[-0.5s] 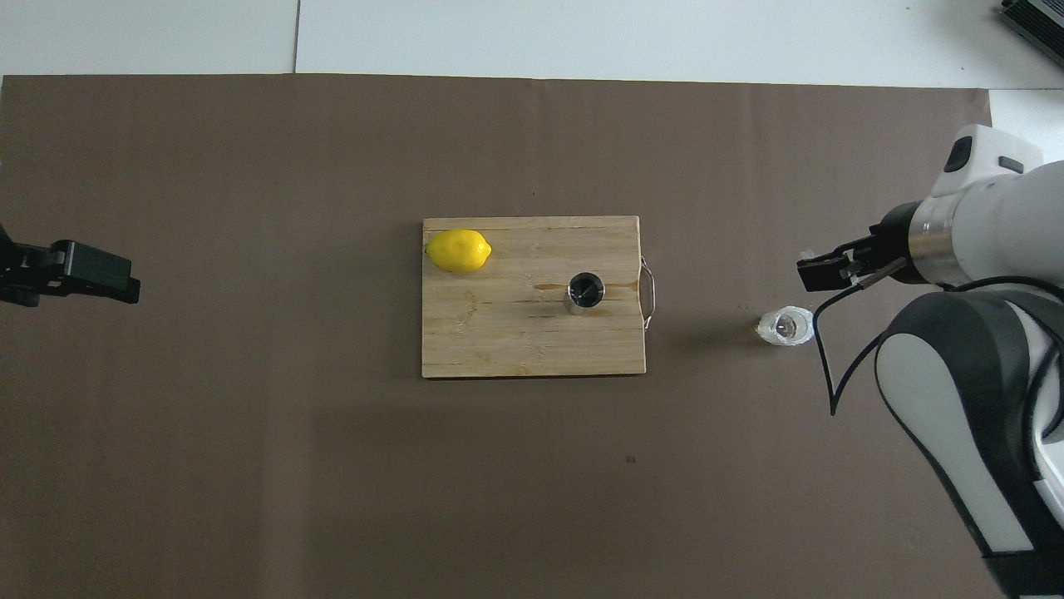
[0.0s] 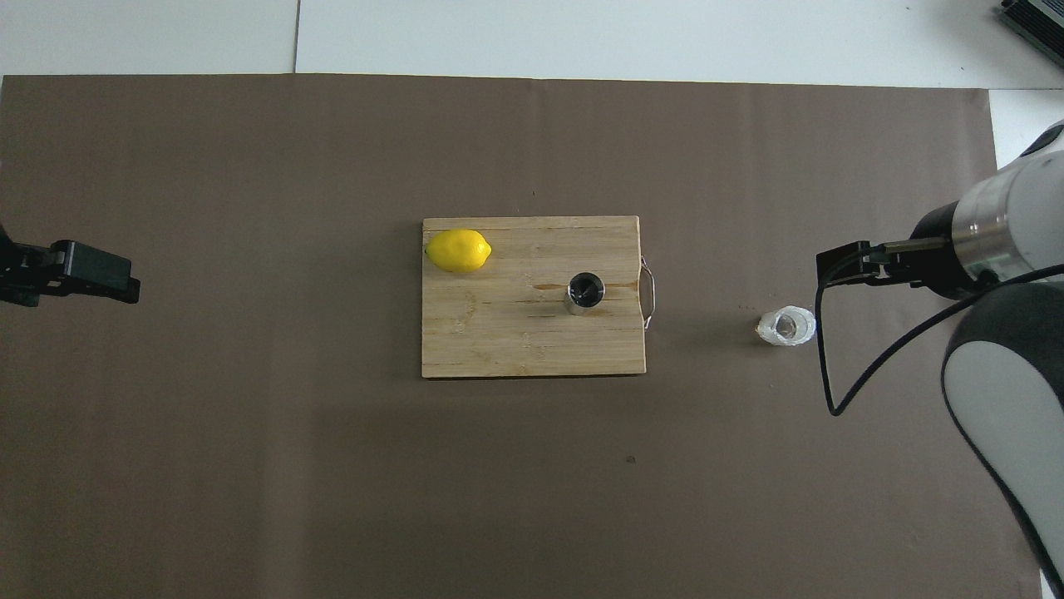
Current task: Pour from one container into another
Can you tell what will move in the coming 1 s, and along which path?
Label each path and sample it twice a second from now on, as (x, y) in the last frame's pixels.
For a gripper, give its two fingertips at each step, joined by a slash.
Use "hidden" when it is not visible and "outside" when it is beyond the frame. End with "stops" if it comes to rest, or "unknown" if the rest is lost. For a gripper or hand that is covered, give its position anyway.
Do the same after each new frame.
robot's right gripper: (910, 276)/(829, 275) (935, 279)/(851, 275) (962, 280)/(877, 271)

